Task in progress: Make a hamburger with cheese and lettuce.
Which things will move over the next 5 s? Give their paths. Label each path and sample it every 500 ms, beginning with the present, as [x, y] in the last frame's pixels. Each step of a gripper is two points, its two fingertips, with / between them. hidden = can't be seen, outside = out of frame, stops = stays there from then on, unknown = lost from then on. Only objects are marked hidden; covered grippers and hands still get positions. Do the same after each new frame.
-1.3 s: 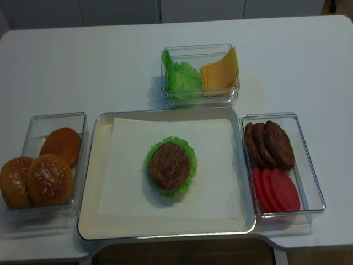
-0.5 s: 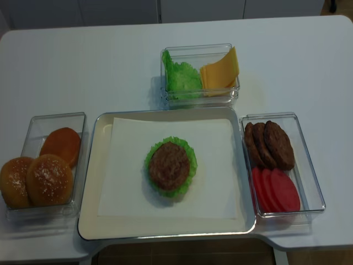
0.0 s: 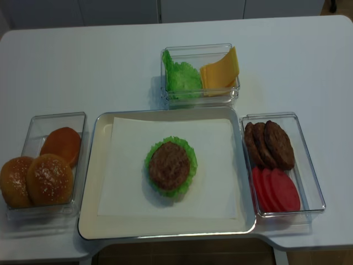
yellow cheese slice: [222, 71] [222, 71] [222, 71] [222, 71] [223, 71] [223, 72] [224, 71] [225, 71] [225, 71] [224, 69] [229, 58]
black robot gripper: outside outside outside [321, 135]/[299, 109] [288, 103]/[269, 85] [253, 69]/[239, 60] [239, 60]/[232, 56] [237, 60]/[234, 57] [237, 60]/[234, 57] [234, 57]/[231, 55] [234, 43]/[232, 40]

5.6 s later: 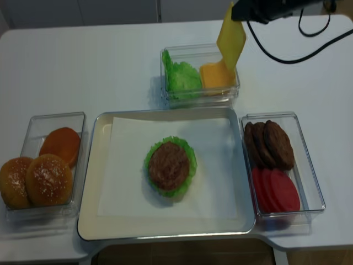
yellow cheese slice: [231, 38] [222, 50] [193, 102] [164, 154] [156, 168] [156, 171] [160, 171] [163, 170] [166, 169] stops
black robot gripper: [234, 20]/[232, 17] [224, 31]/[221, 28] [192, 84]/[189, 80] [160, 136]/[157, 133] [151, 151]/[148, 147] [151, 154]/[148, 151] [155, 155]/[153, 151] [160, 156]/[157, 152] [163, 157]/[160, 153] [164, 158]/[161, 154] [165, 159]/[162, 156]

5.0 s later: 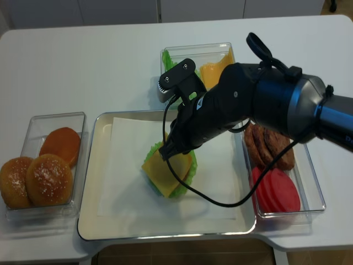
black robot gripper: [165, 160]/[162, 156] [174, 160]/[163, 153] [187, 158]/[171, 150] [209, 165]/[190, 159] [263, 141]/[241, 138] [323, 125]/[297, 123] [351, 145]/[325, 142] [352, 200]/[343, 195] outside outside outside

